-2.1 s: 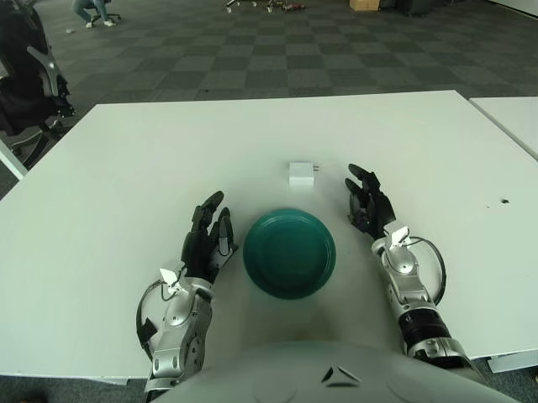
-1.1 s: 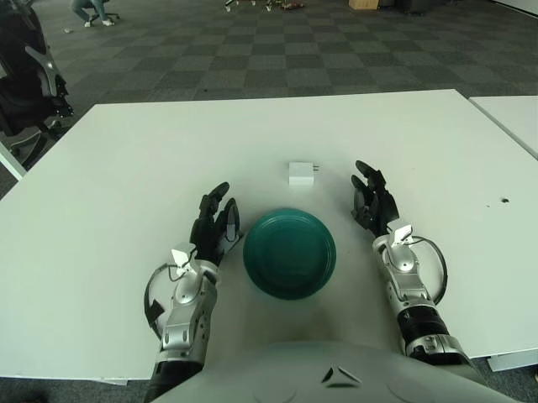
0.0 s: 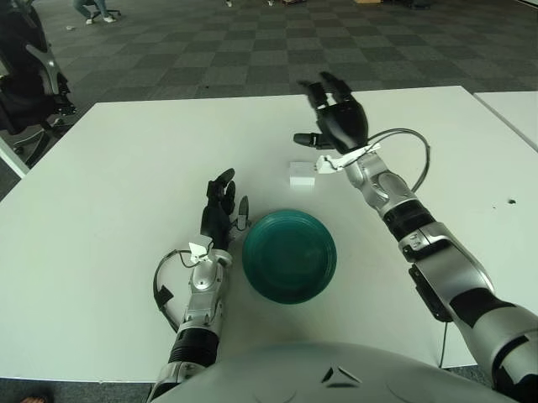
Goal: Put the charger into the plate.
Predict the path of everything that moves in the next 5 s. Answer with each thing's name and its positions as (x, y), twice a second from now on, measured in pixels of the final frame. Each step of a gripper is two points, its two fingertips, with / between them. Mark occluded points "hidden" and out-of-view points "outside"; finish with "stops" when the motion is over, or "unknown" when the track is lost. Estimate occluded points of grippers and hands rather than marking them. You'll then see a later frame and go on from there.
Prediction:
white charger: (302, 174) (302, 174) (302, 174) (302, 174) (302, 174) (302, 174) (302, 174) (302, 174) (302, 174) (311, 173) (326, 172)
left gripper: (245, 196)/(233, 170) (249, 198)/(236, 170) (252, 200)/(239, 171) (254, 201)/(241, 172) (256, 204)/(243, 173) (257, 205)/(243, 174) (257, 206)/(243, 175) (258, 207)/(243, 177) (259, 209)/(244, 179) stops
right gripper: (294, 138)/(301, 82) (285, 153)/(283, 101) (275, 169)/(266, 120) (278, 181)/(270, 136) (285, 192)/(280, 151) (291, 191)/(290, 154) (297, 189)/(301, 155) (300, 189)/(303, 156) (303, 191)/(303, 157) (312, 189)/(310, 157) (327, 185)/(322, 156)

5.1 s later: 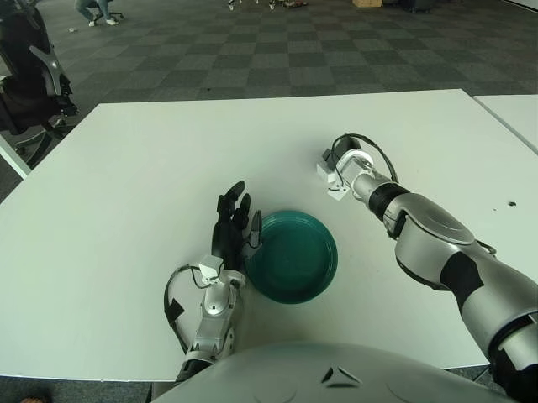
white charger: (329, 172) (336, 172) (343, 172) (348, 168) (342, 150) (337, 132) (324, 137) (301, 179) (278, 220) (274, 229) (272, 236)
left gripper: (259, 212)/(244, 181) (256, 214)/(241, 185) (254, 216)/(238, 189) (251, 217)/(237, 191) (252, 217)/(239, 192) (253, 217)/(241, 192) (253, 217)/(243, 192) (254, 217)/(244, 192) (255, 217)/(245, 191) (244, 214)/(236, 190) (234, 212)/(227, 189)
right gripper: (330, 185)/(324, 156) (338, 184)/(332, 154) (345, 182)/(339, 153) (351, 178)/(344, 147) (348, 164)/(339, 127) (345, 149)/(334, 106) (335, 154)/(319, 112) (315, 189)/(289, 155) (295, 223)/(258, 199) (291, 230)/(250, 208) (290, 234)/(245, 215)

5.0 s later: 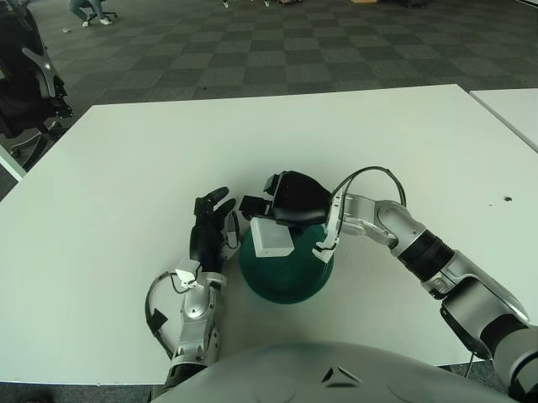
white charger: (272, 236) (271, 241) (273, 250) (274, 254) stops
left gripper: (234, 212)/(227, 189) (242, 234)/(237, 191) (253, 250)/(251, 202) (230, 273)/(229, 234) (212, 253)/(210, 217) (220, 218)/(214, 190) (225, 209)/(219, 185) (225, 207)/(219, 183) (226, 209)/(219, 184) (228, 211)/(221, 184) (229, 212)/(221, 184)
right gripper: (290, 234)/(245, 215) (284, 235)/(227, 215) (285, 241)/(222, 218) (285, 244)/(222, 218) (285, 229)/(231, 186) (291, 201)/(267, 132) (303, 190)/(298, 111) (323, 184)/(319, 118) (346, 179)/(343, 138) (350, 182)/(343, 152) (343, 187)/(330, 157)

